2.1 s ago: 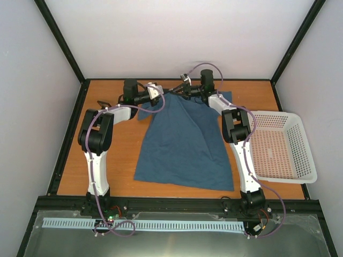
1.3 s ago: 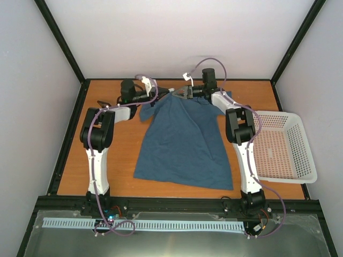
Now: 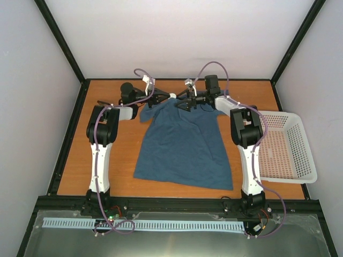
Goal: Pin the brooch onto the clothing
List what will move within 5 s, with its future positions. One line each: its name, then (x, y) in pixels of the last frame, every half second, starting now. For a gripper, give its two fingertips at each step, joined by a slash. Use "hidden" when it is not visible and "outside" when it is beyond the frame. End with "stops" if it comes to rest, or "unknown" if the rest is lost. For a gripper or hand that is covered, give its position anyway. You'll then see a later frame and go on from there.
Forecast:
robot's right gripper: (175, 106)/(175, 98) (171, 102)/(171, 96) (171, 103)/(171, 96) (171, 101)/(171, 94) (171, 102)/(170, 95) (169, 103)/(169, 95) (168, 102)/(168, 94) (167, 99)/(168, 93) (169, 97)/(168, 94) (170, 96)/(168, 95) (171, 94)/(169, 94)

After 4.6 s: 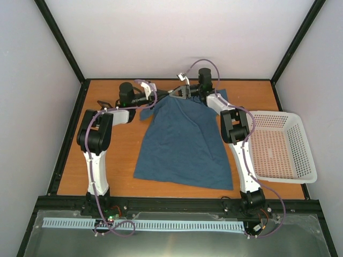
blue T-shirt: (184, 142) (184, 142) (184, 142) (184, 143) (184, 143) (185, 143) (185, 143) (185, 143) (185, 143) (184, 141) (175, 126)
small oval brooch: (170, 92) (171, 90) (173, 89) (174, 91) (173, 94) (177, 102) (180, 113) (179, 119) (178, 119) (176, 114) (160, 93)
robot's left gripper: (169, 94)/(169, 94) (170, 93)/(170, 93) (172, 91)/(172, 92) (172, 93)/(172, 93) (170, 95)/(170, 95) (172, 99)/(172, 100) (177, 112)/(177, 113) (157, 94)/(167, 107) (148, 97)/(159, 103) (153, 97)/(155, 98) (118, 90)/(118, 90)
robot's right gripper: (170, 95)/(168, 95) (171, 94)/(169, 95) (172, 92)/(171, 95) (174, 96)/(173, 98) (175, 98)/(178, 96) (184, 95)/(190, 93) (195, 95)/(207, 93) (203, 95)/(217, 92) (208, 98)/(219, 96) (211, 98)/(221, 97) (220, 94)/(226, 94)

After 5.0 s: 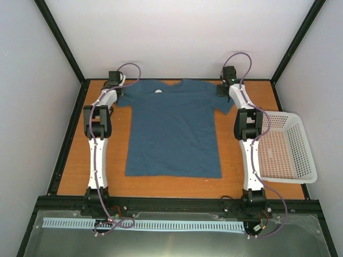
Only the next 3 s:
blue T-shirt: (174, 125) (172, 123) (172, 123) (175, 127) (176, 135) stops
small oval brooch: (159, 92) (159, 91) (159, 91) (163, 95) (165, 102) stops
robot's left gripper: (116, 90)/(116, 90) (121, 84)/(131, 89) (138, 108)/(150, 109) (137, 155)/(144, 152) (133, 171)/(140, 166) (117, 116)/(132, 115) (52, 77)/(82, 86)
robot's right gripper: (221, 93)/(227, 93) (218, 92)/(230, 91) (195, 118)/(213, 116) (196, 159)/(212, 156) (202, 160)/(221, 160) (223, 109)/(247, 107) (269, 107)/(296, 100)

